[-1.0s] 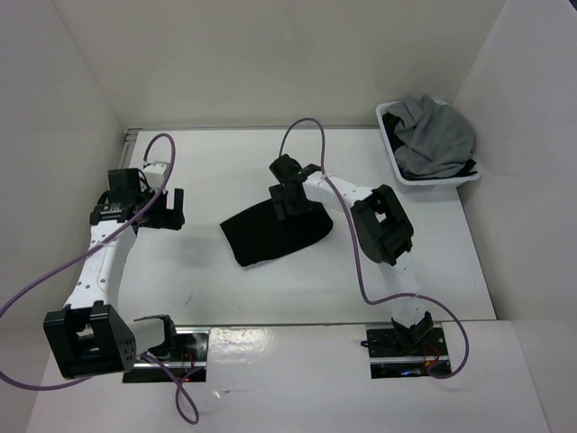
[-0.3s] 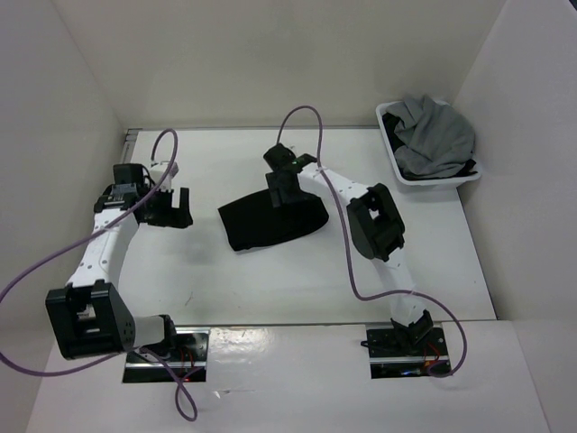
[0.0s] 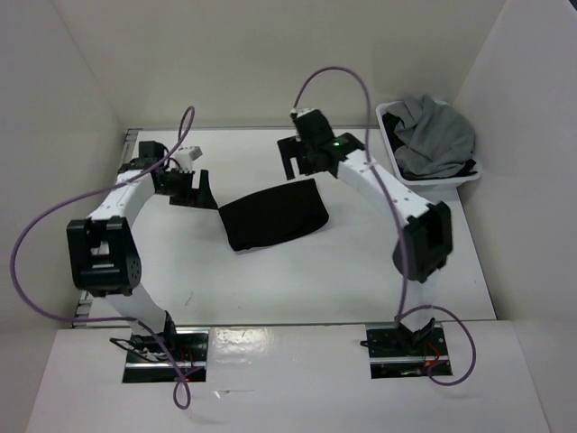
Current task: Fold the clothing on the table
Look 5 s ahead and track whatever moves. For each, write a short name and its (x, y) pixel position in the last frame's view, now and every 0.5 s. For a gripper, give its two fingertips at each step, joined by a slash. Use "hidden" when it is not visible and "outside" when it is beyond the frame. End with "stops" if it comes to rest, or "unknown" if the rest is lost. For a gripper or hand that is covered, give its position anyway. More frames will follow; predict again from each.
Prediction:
black garment: (273, 216) (273, 216) (273, 216) (273, 216) (273, 216) (273, 216) (274, 216) (272, 205) (261, 211) (259, 214) (258, 215)
robot's left gripper: (198, 205)/(217, 207) (219, 217)/(235, 217) (225, 218)/(228, 218) stops
robot's right gripper: (291, 173)/(319, 165) (328, 199)/(354, 191) (329, 206)/(354, 199) (319, 208)/(337, 206) (314, 195)/(328, 194) (308, 200)/(316, 200) (313, 203)/(313, 203) (308, 175)/(308, 175) (271, 182)/(271, 182) (259, 202)/(259, 202) (255, 199)/(255, 199)

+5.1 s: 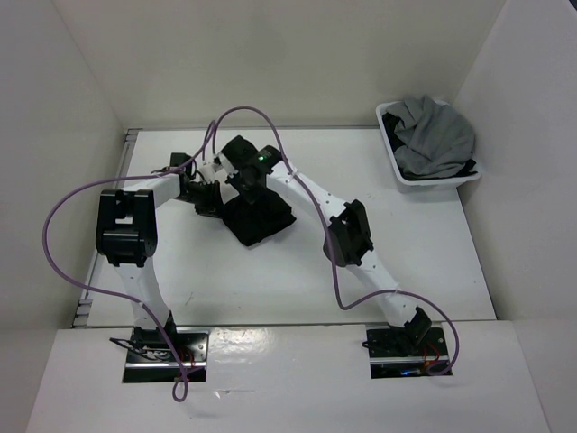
black garment: (257, 215) (254, 217) (252, 218) (248, 218) stops
robot's left gripper: (228, 217)/(229, 217) (229, 217)/(230, 217) (228, 218)/(229, 217) (170, 195)/(180, 195) (236, 189)/(241, 191) (241, 215)/(243, 214) (232, 226)/(234, 222) (214, 182)/(221, 186) (141, 211)/(172, 213) (115, 220)/(149, 214) (116, 220)/(149, 214)
robot's right gripper: (251, 200)/(251, 200) (236, 210)/(238, 207) (226, 221)/(243, 201) (262, 207)/(282, 181) (338, 216)/(361, 197) (343, 215)/(368, 197) (339, 219)/(363, 201) (345, 212)/(371, 195) (401, 213)/(435, 212) (417, 206)/(451, 208) (416, 207)/(450, 209)

